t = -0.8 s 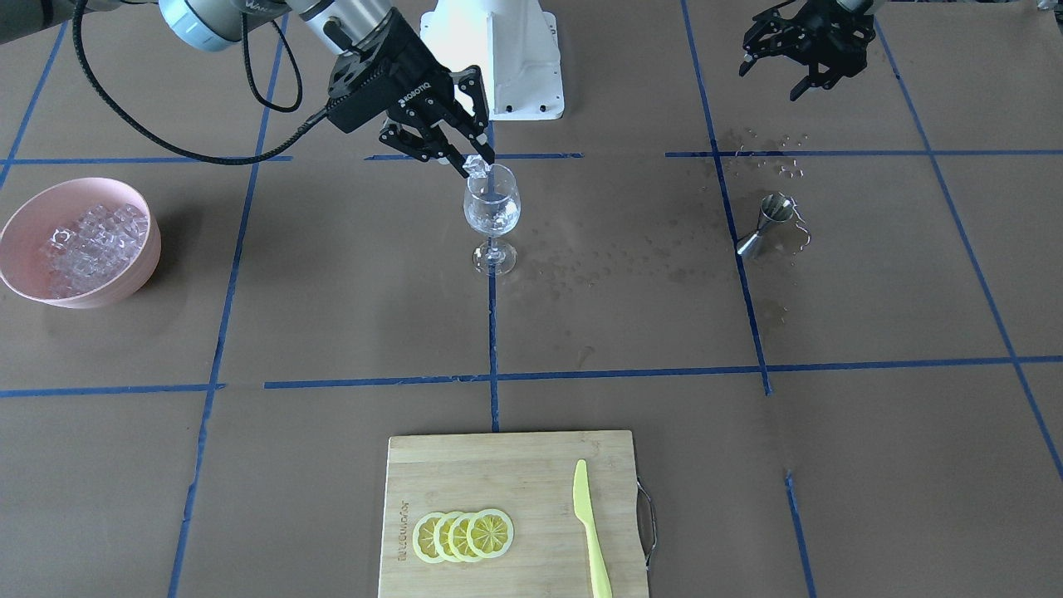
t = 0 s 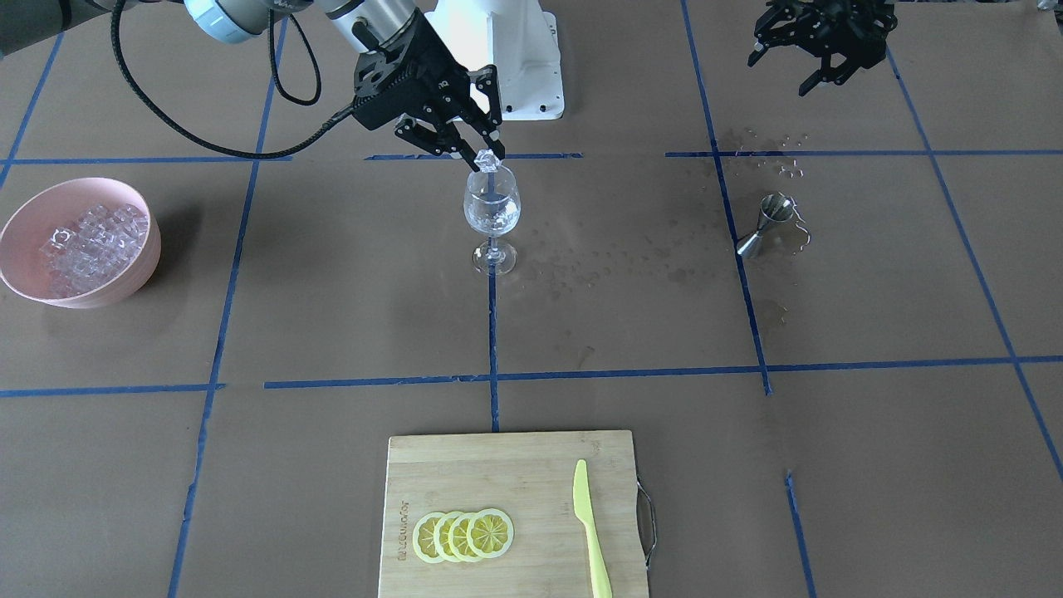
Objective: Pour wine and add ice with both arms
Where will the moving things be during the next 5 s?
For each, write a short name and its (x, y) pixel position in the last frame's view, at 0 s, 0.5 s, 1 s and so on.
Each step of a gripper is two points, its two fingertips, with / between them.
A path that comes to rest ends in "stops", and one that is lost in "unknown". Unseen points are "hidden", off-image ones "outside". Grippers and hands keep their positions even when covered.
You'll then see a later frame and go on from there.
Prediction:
clear ice cube: (487, 161) (489, 183) (491, 204) (492, 214) stops
robot's left gripper: (798, 91)/(751, 64) (806, 92)/(757, 64) (820, 105)/(767, 77) (842, 138)/(780, 112) (979, 201)/(893, 176) outside/(1011, 210) outside outside/(1044, 217) outside outside outside
robot's right gripper: (504, 156)/(483, 166) (505, 156)/(483, 166) (515, 146)/(474, 167) (498, 131)/(435, 158) (421, 145)/(352, 161) (294, 183)/(214, 192) (125, 246)/(31, 257) outside outside outside outside

